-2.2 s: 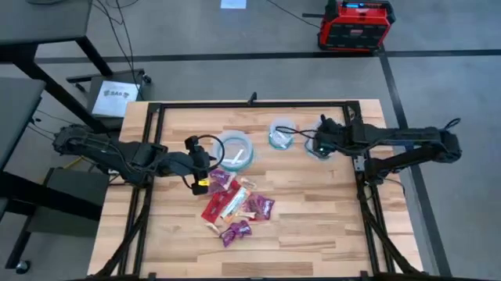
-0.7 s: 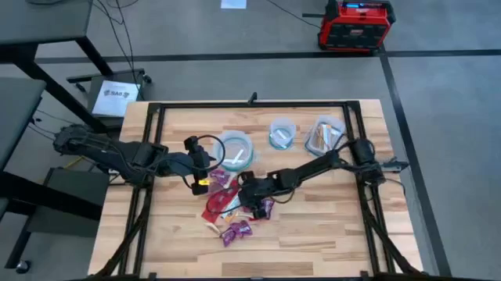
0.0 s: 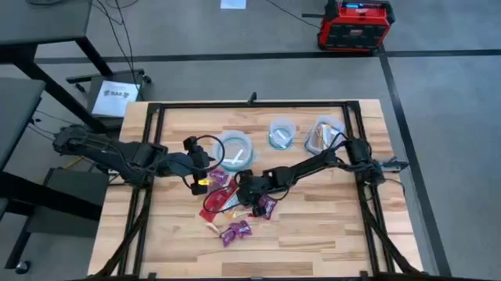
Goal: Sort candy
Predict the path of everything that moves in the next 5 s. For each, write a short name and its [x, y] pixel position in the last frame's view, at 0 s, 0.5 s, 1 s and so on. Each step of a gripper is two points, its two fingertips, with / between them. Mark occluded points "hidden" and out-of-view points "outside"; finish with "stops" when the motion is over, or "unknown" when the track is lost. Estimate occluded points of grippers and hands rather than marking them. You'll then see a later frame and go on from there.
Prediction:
blue, white and orange candy bar: [233, 202] [236, 197] [236, 199] [237, 199] [240, 197] [265, 166] [285, 150] [304, 139] [322, 129] stops
right gripper: [241, 204]/[238, 193] [247, 199]/[241, 190] [245, 197]/[239, 190] [244, 195]/[239, 190] [247, 194]/[243, 190] [272, 164]/[271, 160] [291, 150]/[291, 146] [307, 141]/[307, 137] [323, 133]/[324, 129] stops

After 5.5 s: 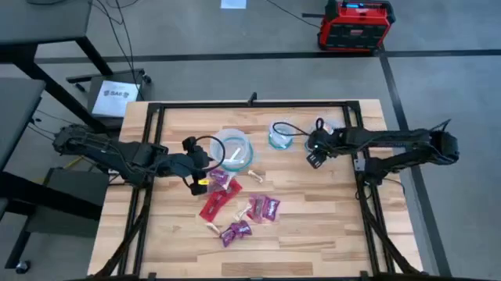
left gripper: [213, 182]/[214, 167] [213, 182]/[214, 167] [213, 182]/[214, 167] [213, 182]/[213, 168] [214, 182]/[211, 169] [214, 182]/[211, 169] [215, 182]/[212, 169] [217, 183]/[214, 171] [220, 185]/[217, 172] [221, 185]/[219, 174] [223, 175]/[222, 171]
right gripper: [322, 138]/[323, 134] [321, 141]/[323, 134] [320, 143]/[324, 133] [303, 152]/[308, 141] [283, 162]/[289, 151] [271, 183]/[274, 171] [260, 203]/[258, 190] [265, 204]/[265, 191] [274, 201]/[276, 189] [282, 198]/[286, 187] [282, 198]/[285, 186]

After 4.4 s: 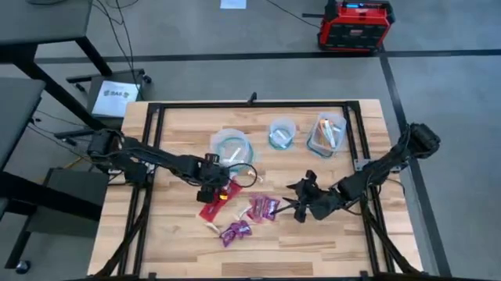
purple candy packet: [271, 208] [271, 208] [271, 208] [271, 208] [271, 208] [271, 208] [271, 208] [270, 208] [268, 206] [264, 179] [236, 141]
pink translucent candy packet: [257, 208] [257, 208] [257, 208] [257, 208] [257, 208] [257, 208] [257, 208] [256, 207] [254, 205] [254, 197] [256, 197]
left gripper: [222, 187]/[219, 173] [222, 179]/[221, 175] [228, 159]/[227, 155] [230, 154]/[229, 149] [233, 162]/[230, 148] [230, 164]/[227, 149] [225, 171]/[223, 155] [223, 176]/[222, 160] stops
right gripper: [282, 198]/[286, 187] [282, 198]/[285, 186] [282, 198]/[285, 186] [282, 197]/[285, 186] [282, 197]/[285, 186] [282, 197]/[285, 186] [281, 206]/[282, 193] [274, 215]/[272, 201] [271, 209]/[269, 205] [269, 183]/[268, 179] [240, 145]/[240, 141]

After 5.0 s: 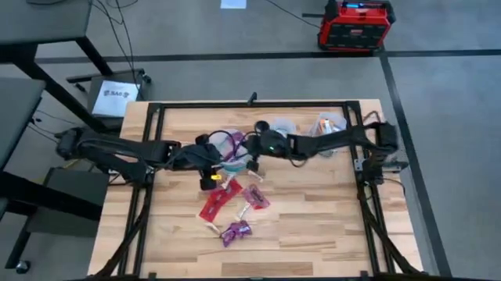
purple candy packet: [236, 141] [228, 152] stops
purple candy packet: [242, 229] [242, 229] [242, 229] [241, 229] [238, 227] [230, 169] [229, 147] stops
purple candy packet: [228, 237] [228, 237] [228, 237] [228, 237] [228, 237] [228, 236] [228, 236] [228, 236] [228, 236] [226, 235] [233, 189]
right gripper: [240, 145]/[240, 141] [237, 154]/[236, 140] [263, 213]/[259, 199] [244, 233]/[240, 222] [240, 229]/[239, 226] [232, 171]/[232, 167] [231, 152]/[230, 143] [234, 194]/[231, 181] [235, 236]/[229, 224] [228, 237]/[225, 233] [234, 195]/[233, 191]

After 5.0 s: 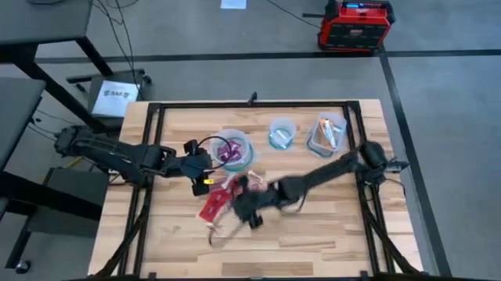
purple candy packet: [233, 189] [231, 144] stops
left gripper: [215, 176]/[214, 162] [215, 176]/[214, 162] [215, 176]/[214, 162] [218, 177]/[215, 163] [221, 180]/[218, 166] [222, 179]/[218, 167] stops
right gripper: [234, 195]/[233, 191] [235, 148]/[235, 140] [255, 162]/[255, 151] [269, 182]/[269, 170] [264, 190]/[263, 178] [261, 187]/[261, 176] [258, 181]/[258, 170] [259, 196]/[256, 186] [256, 199]/[254, 191] [254, 194]/[254, 189] [253, 174]/[253, 167]

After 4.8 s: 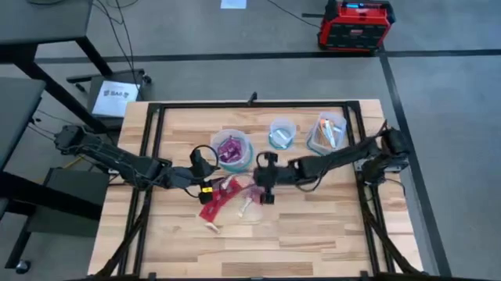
pink translucent candy packet: [255, 194] [258, 195] hidden [245, 164] [240, 156] [233, 146] [233, 147] [233, 147] [233, 147] [233, 147] hidden
left gripper: [225, 180]/[220, 168] [225, 180]/[220, 168] [225, 180]/[220, 168] [226, 180]/[220, 168] [226, 180]/[221, 168] [226, 180]/[220, 169] [221, 187]/[214, 176] [214, 203]/[205, 193] [215, 209]/[208, 202] [219, 195]/[217, 192] [231, 165]/[230, 161]
right gripper: [254, 186]/[254, 182] [256, 190]/[255, 180] [258, 197]/[256, 190] [253, 178]/[253, 174] [246, 161]/[246, 154] [246, 162]/[246, 149] [269, 197]/[269, 184] [271, 217]/[271, 204] stops

